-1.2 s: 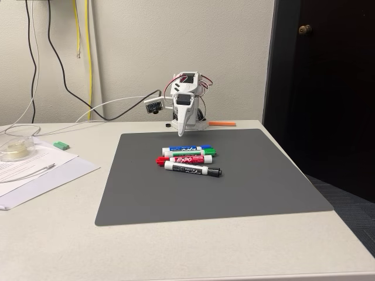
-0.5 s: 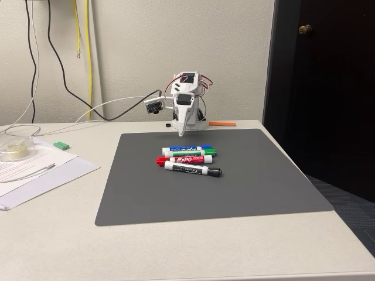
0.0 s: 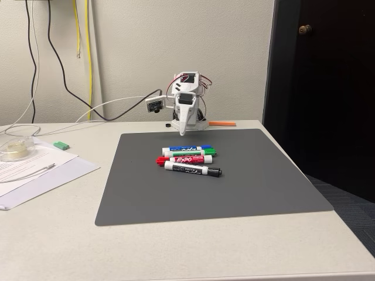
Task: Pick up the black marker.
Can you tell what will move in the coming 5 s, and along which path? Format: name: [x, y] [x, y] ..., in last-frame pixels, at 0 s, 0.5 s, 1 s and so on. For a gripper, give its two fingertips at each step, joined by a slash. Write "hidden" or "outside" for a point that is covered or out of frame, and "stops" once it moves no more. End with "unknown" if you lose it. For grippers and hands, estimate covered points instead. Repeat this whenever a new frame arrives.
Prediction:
black marker: [193, 169] [193, 169] [193, 169] [193, 169] [193, 169] [193, 165] [192, 159] [191, 153] [188, 129] [185, 100] [182, 79]
white robot gripper: [182, 135]/[182, 133] [183, 121]/[183, 119] [191, 136]/[191, 134] [193, 156]/[191, 153] [196, 164]/[191, 161] [195, 162]/[189, 160] [192, 159]/[188, 156] [190, 156]/[186, 153] [186, 132]/[184, 129] [181, 102]/[182, 100] [177, 81]/[180, 79]

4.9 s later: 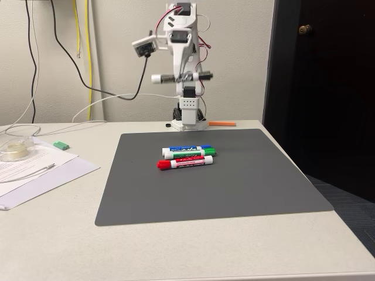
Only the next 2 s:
black marker: [182, 77] [182, 88] [182, 99] [182, 106] [182, 106]
white robot gripper: [177, 79]/[180, 77] [177, 89]/[180, 88] [178, 99]/[180, 99] [178, 107]/[180, 105] [178, 107]/[180, 105]

